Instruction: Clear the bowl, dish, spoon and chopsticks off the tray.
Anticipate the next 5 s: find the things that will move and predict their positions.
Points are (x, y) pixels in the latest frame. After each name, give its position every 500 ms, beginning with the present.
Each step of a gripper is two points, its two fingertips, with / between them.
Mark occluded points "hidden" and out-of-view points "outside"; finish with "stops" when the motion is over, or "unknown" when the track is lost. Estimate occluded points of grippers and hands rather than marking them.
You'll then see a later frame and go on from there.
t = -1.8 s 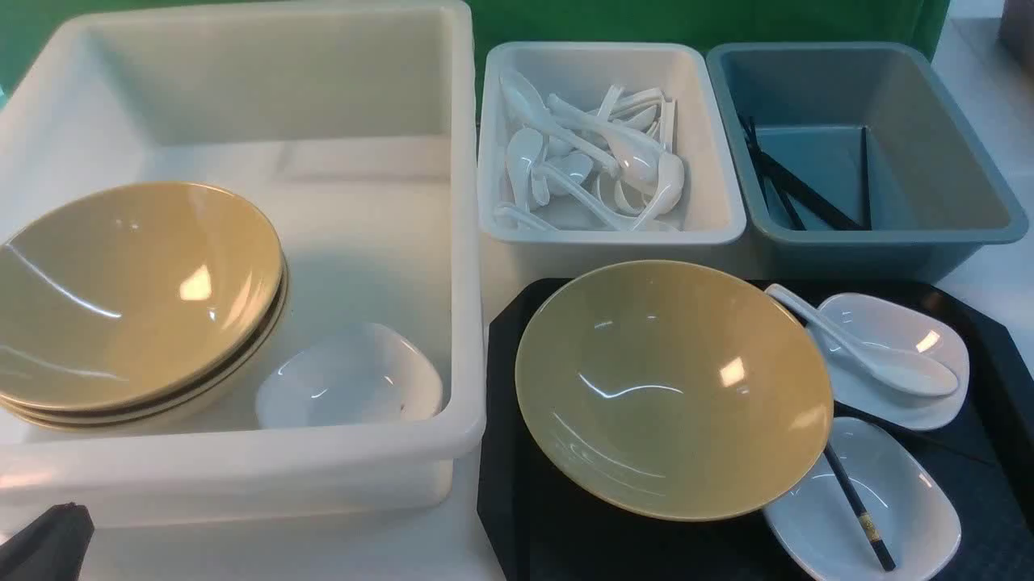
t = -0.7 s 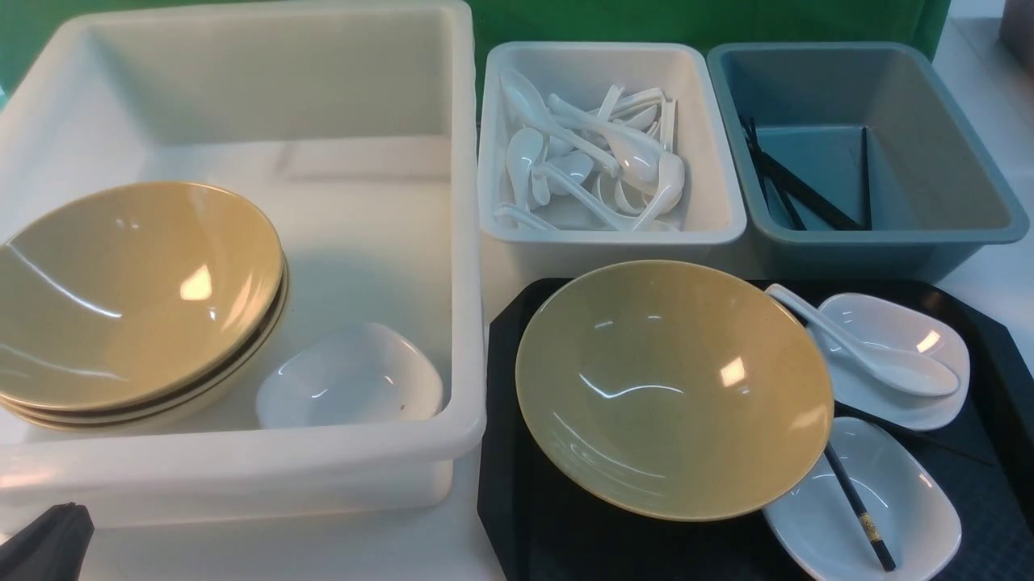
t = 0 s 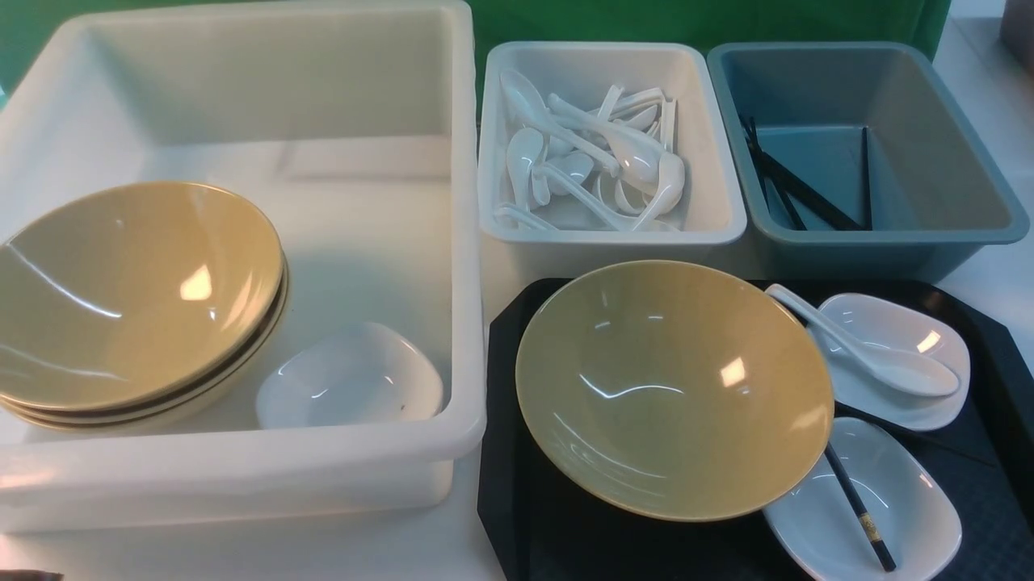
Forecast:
tan bowl: (674, 389) (674, 389) (674, 389) (674, 389) (674, 389) (674, 389) (680, 386) (694, 378) (678, 271) (403, 48) (110, 142)
black chopstick with gold band: (826, 444) (826, 444) (826, 444) (826, 444) (826, 444) (826, 444) (827, 445) (831, 448) (816, 455) (780, 463) (775, 463)
small white dish: (861, 502) (861, 502) (861, 502) (861, 502) (861, 502) (861, 502) (868, 502) (884, 502) (893, 503) stops
robot's left gripper: outside outside outside (217, 262)/(217, 262) (612, 249)/(612, 249) (566, 261)/(597, 288) (557, 322)/(592, 352) (601, 318)/(610, 326) (626, 211)/(628, 212) outside outside
robot's right gripper: outside outside outside (1032, 454)/outside (948, 452)/(952, 449) (948, 451)/(952, 448) (947, 448)/(951, 445) (946, 444)/(951, 441) (945, 441)/(951, 437) (945, 436)/(950, 433) (945, 431)/(950, 428)

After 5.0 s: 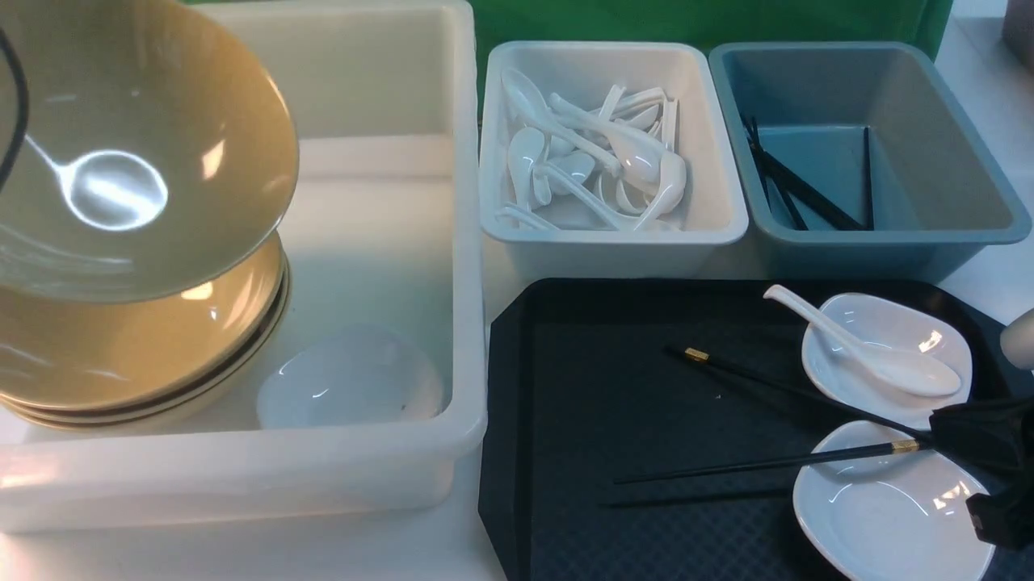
tan bowl: (110, 142) (118, 228) (121, 282) stops
black chopstick with gold band: (775, 463) (775, 463) (775, 463) (775, 463) (775, 463) (778, 457) (788, 424) (817, 34) (795, 168) (795, 177) (795, 179)
black chopstick with gold band: (821, 400) (821, 400) (821, 400) (821, 400) (821, 400) (821, 400) (821, 400) (821, 400) (821, 400) (821, 400) (823, 373)
robot's left gripper: outside outside outside/(8, 274) outside (251, 372)/(252, 372) (233, 471)/(233, 472) (224, 444)/(225, 445) (218, 438)/(219, 438) stops
robot's right gripper: (945, 431)/(950, 428) (944, 427)/(949, 424) (940, 425)/(946, 422) (936, 460)/(957, 449) (807, 465)/(847, 421) (751, 478)/(771, 434) (748, 428)/(751, 419) (776, 2)/outside (812, 82)/(851, 69) (781, 348)/(803, 321) (749, 400)/(766, 377)

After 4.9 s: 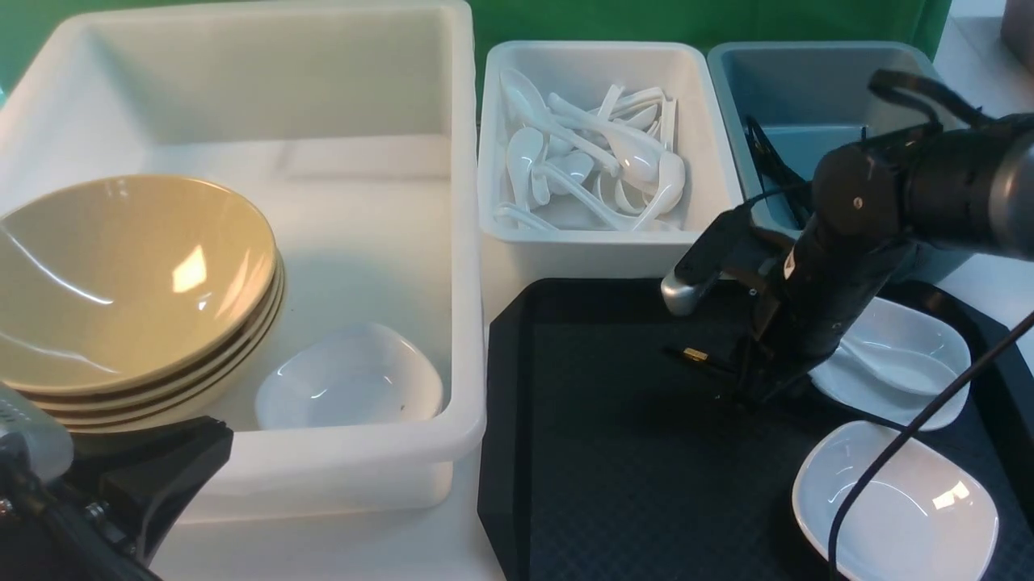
black chopstick with gold band: (821, 400) (837, 195) (852, 7) (859, 69) (866, 131) (871, 177) (870, 182) stops
white soup spoon: (866, 345) (866, 345) (866, 345) (865, 345) (865, 344) (839, 310) (744, 183) (651, 121) (588, 207) stops
small white dish: (893, 505) (893, 505) (893, 505) (893, 505) (893, 505) (893, 505) (893, 505) (893, 505) (893, 505) (884, 499) (850, 478)
robot's left gripper: (220, 437)/(221, 438) (220, 437)/(221, 437) (216, 433)/(217, 434) (217, 438)/(218, 438) (213, 432)/(214, 433) (194, 438)/(195, 438) (182, 426)/(183, 427) (186, 436)/(187, 437) (191, 432)/(192, 432) (188, 419)/(189, 420) (165, 427)/(166, 427)
robot's right gripper: (750, 395)/(769, 369) (731, 349)/(736, 343) outside (832, 85)/(887, 68) (849, 346)/(884, 328) (843, 365)/(862, 354) (710, 33)/(726, 25) (630, 137)/(647, 129) (726, 32)/(774, 13) (916, 438)/(964, 424) (904, 501)/(928, 494)

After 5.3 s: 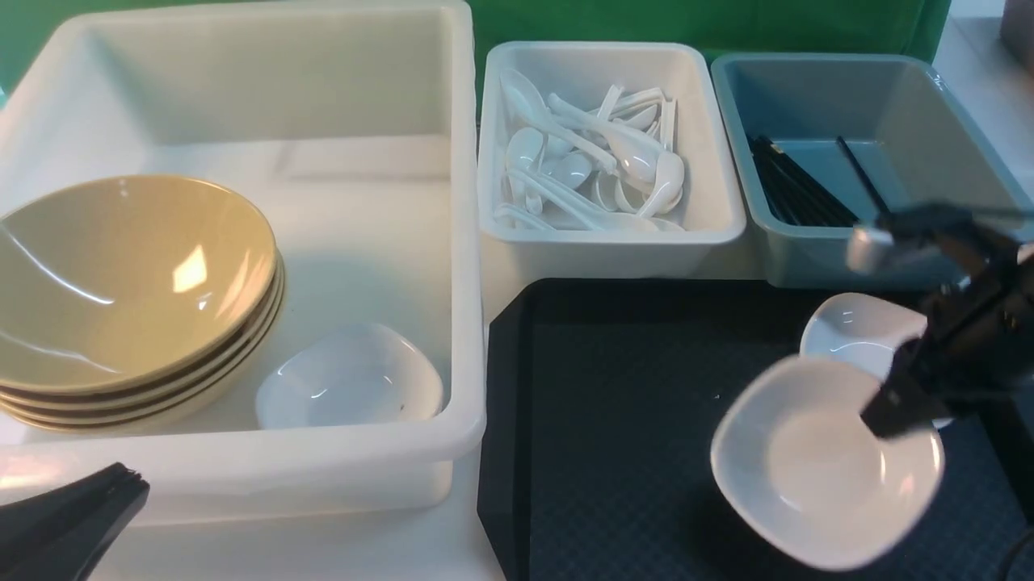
small white dish: (827, 463) (494, 148) (433, 243) (372, 338) (344, 382) stops
small white dish: (885, 361) (885, 361) (885, 361) (885, 361) (885, 361) (858, 369) (805, 382) (801, 375) (791, 352) (506, 208) (348, 324)
robot's left gripper: (132, 485)/(134, 486) (118, 456)/(119, 457) (117, 454)/(118, 455) stops
robot's right gripper: (879, 432)/(885, 430) (488, 98)/(495, 93) (391, 274)/(403, 266) (411, 167)/(455, 130) (858, 268)/(862, 266) (800, 388)/(804, 388) (810, 327)/(833, 314) (815, 377)/(854, 354) (832, 329)/(840, 325) (627, 65)/(635, 59) (400, 284)/(418, 266)

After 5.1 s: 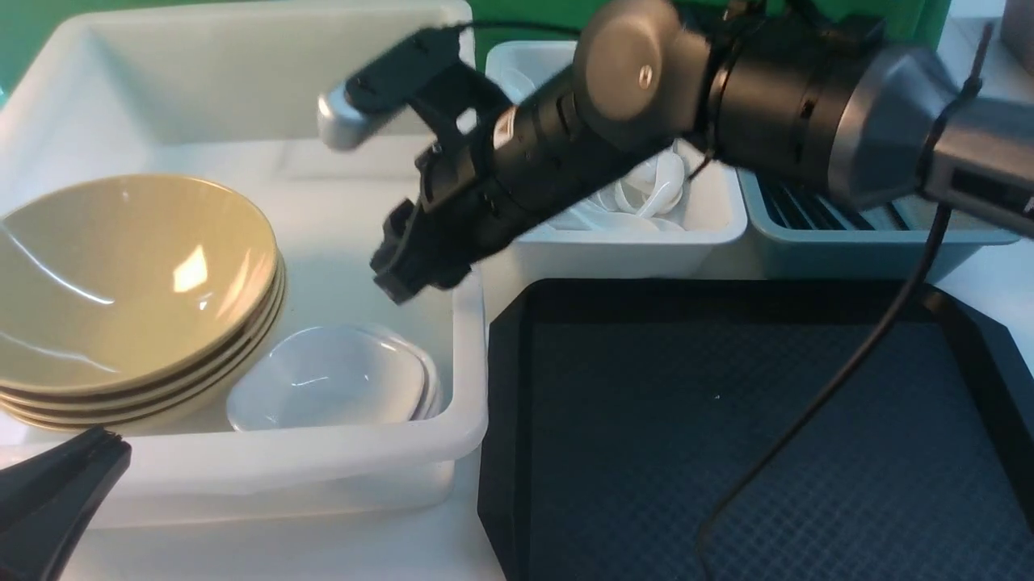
robot's left gripper: (114, 447)/(115, 448) (112, 444)/(113, 445) (112, 444)/(113, 445) (112, 444)/(113, 445) (112, 444)/(113, 445) (112, 444)/(113, 445) (112, 445)/(114, 446) (117, 448)/(119, 449) (31, 452)/(33, 452) (92, 524)/(93, 524) (78, 524)/(79, 524)
robot's right gripper: (383, 268)/(413, 240) outside (1018, 208)/(1023, 205) (983, 545)/(988, 542) outside outside stops

